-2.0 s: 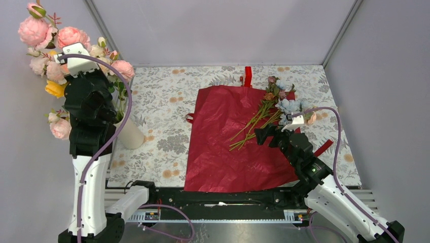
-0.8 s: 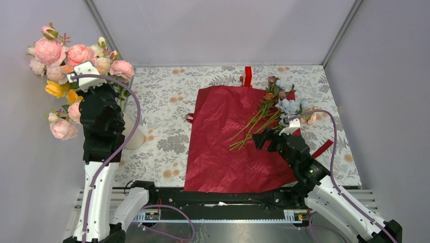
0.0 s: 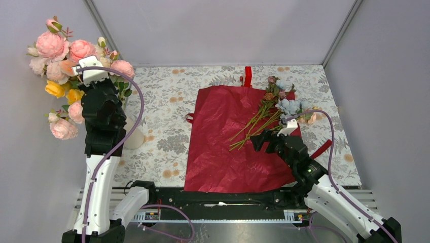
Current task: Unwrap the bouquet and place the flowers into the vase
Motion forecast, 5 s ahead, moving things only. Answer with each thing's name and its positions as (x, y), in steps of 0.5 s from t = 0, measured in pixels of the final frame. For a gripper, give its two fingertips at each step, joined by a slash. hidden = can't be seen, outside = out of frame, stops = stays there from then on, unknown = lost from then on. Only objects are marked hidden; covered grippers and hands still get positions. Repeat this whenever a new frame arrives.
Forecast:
pink peony stem: (73, 59) (69, 60) (90, 77) (98, 87) (105, 95) (107, 97) (109, 98) stops
robot's left gripper: (93, 74)/(95, 74) (90, 75)/(92, 75) (109, 93)/(111, 93) (113, 101)/(114, 100) (112, 110)/(123, 106) (106, 117)/(130, 108) (110, 126)/(134, 117) (124, 135)/(148, 130) (148, 127)/(168, 128) (180, 127)/(198, 133) (175, 123)/(194, 130)
robot's right gripper: (251, 137)/(267, 135) (250, 137)/(266, 136) (250, 138)/(266, 136) (250, 138)/(266, 137) (250, 139)/(266, 137) (250, 139)/(266, 137) (252, 137)/(268, 136) (262, 132)/(279, 132) (267, 132)/(284, 135) (259, 131)/(273, 135) (257, 126)/(266, 131)

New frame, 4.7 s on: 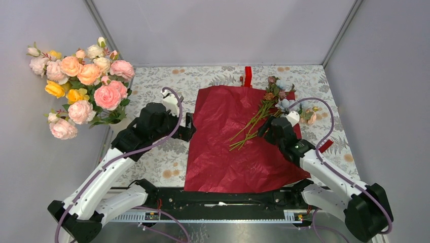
brown rose stem: (267, 107) (267, 107) (267, 107) (267, 107) (267, 107) (267, 100) (272, 90) (243, 84) (204, 90) (194, 87) (190, 89)
robot's left gripper: (176, 122)/(195, 129) (174, 123)/(193, 130) (170, 122)/(190, 128) (170, 122)/(189, 128) (170, 123)/(189, 128) (169, 122)/(188, 127) (169, 122)/(188, 127) (175, 116)/(192, 121) (194, 111)/(202, 115) (203, 108)/(205, 113) (209, 113)/(209, 116)
robot's right gripper: (259, 128)/(271, 134) (254, 121)/(261, 125) (253, 123)/(259, 126) (254, 120)/(259, 122) (256, 122)/(257, 122) (259, 115)/(259, 115) (265, 108)/(266, 108) (246, 112)/(247, 111) (216, 126)/(216, 125) (208, 127)/(208, 126) (205, 130)/(206, 130)

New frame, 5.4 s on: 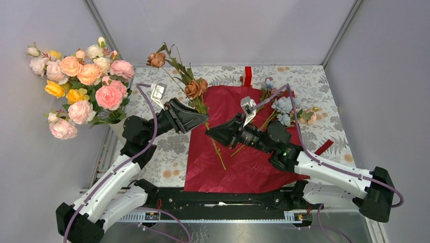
brown rose stem: (189, 90) (188, 91) (189, 92) (187, 90) (172, 83) (142, 76) (110, 84) (90, 79) (75, 77) (75, 79) (79, 82)
robot's left gripper: (209, 114)/(208, 116) (207, 114)/(207, 116) (207, 115)/(207, 116) (207, 114)/(207, 115) (190, 102)/(191, 103) (154, 95)/(155, 95) (128, 101)/(128, 101) (113, 91)/(114, 91) (95, 87)/(96, 87) (97, 87)/(97, 87) (99, 93)/(100, 92)
robot's right gripper: (205, 131)/(206, 130) (204, 131)/(204, 131) (203, 132)/(204, 132) (205, 133)/(206, 130) (218, 132)/(229, 121) (241, 124)/(258, 119) (265, 116)/(282, 118) (262, 117)/(279, 119) (262, 119)/(278, 121) stops

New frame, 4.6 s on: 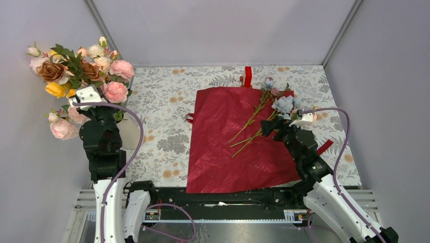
brown rose stem: (77, 79) (80, 84) (79, 88) (82, 93) (81, 102) (82, 104) (84, 101) (86, 98) (89, 98) (85, 102) (85, 103)
robot's left gripper: (97, 88)/(98, 88) (100, 95)/(101, 94) (101, 101)/(101, 101) (105, 104)/(106, 104) (101, 111)/(109, 107) (97, 110)/(105, 105) (103, 105)/(103, 105) (107, 107)/(108, 107) (108, 111)/(111, 110) (103, 119)/(118, 110) (104, 125)/(125, 113)

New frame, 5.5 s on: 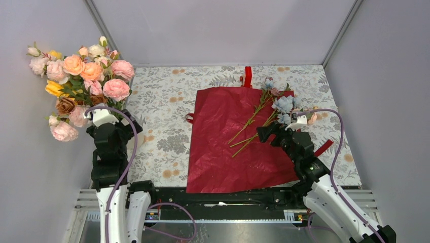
pale blue flower stem: (273, 114) (273, 114) (273, 114) (273, 114) (273, 114) (273, 114) (272, 113) (271, 109) (275, 106) (274, 105) (252, 102)
robot's left gripper: (112, 129)/(133, 118) (140, 130)/(161, 127) (168, 122)/(187, 127) (172, 120)/(189, 127) (170, 120)/(188, 127) (170, 120)/(188, 127) (170, 120)/(188, 127) (170, 120)/(188, 127) (170, 120)/(188, 127) (178, 120)/(194, 127) (206, 116)/(217, 123)
robot's right gripper: (258, 127)/(273, 128) (266, 130)/(282, 133) (267, 134)/(282, 140) (258, 130)/(270, 135) (258, 125)/(269, 130) (259, 124)/(268, 129) (259, 123)/(263, 126) (262, 124)/(263, 125) (268, 121)/(269, 122) (275, 121)/(275, 121) (255, 121)/(256, 121)

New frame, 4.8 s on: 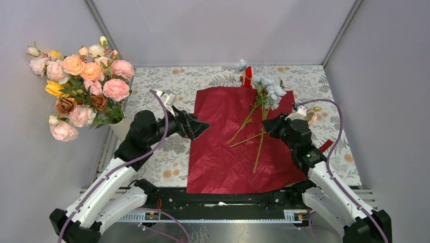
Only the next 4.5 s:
pale blue flower stem: (262, 103) (229, 101) (221, 100) (213, 99) (207, 98) (211, 96) (187, 90) (154, 82) (121, 75) (87, 66)
robot's left gripper: (197, 117)/(210, 124) (217, 119)/(226, 125) (221, 118)/(228, 121) (223, 119)/(228, 120) (225, 119)/(227, 119) (226, 119)/(226, 120) (213, 114)/(213, 114) (174, 102)/(174, 102) (144, 88)/(144, 88) (113, 80)/(114, 80)
robot's right gripper: (263, 121)/(264, 121) (238, 124)/(239, 124) (227, 125)/(228, 125) (223, 126)/(224, 126) (222, 127)/(222, 127) (223, 128)/(224, 127) (232, 126)/(242, 121) (255, 120)/(272, 120) (267, 117)/(283, 121) (271, 117)/(286, 121)

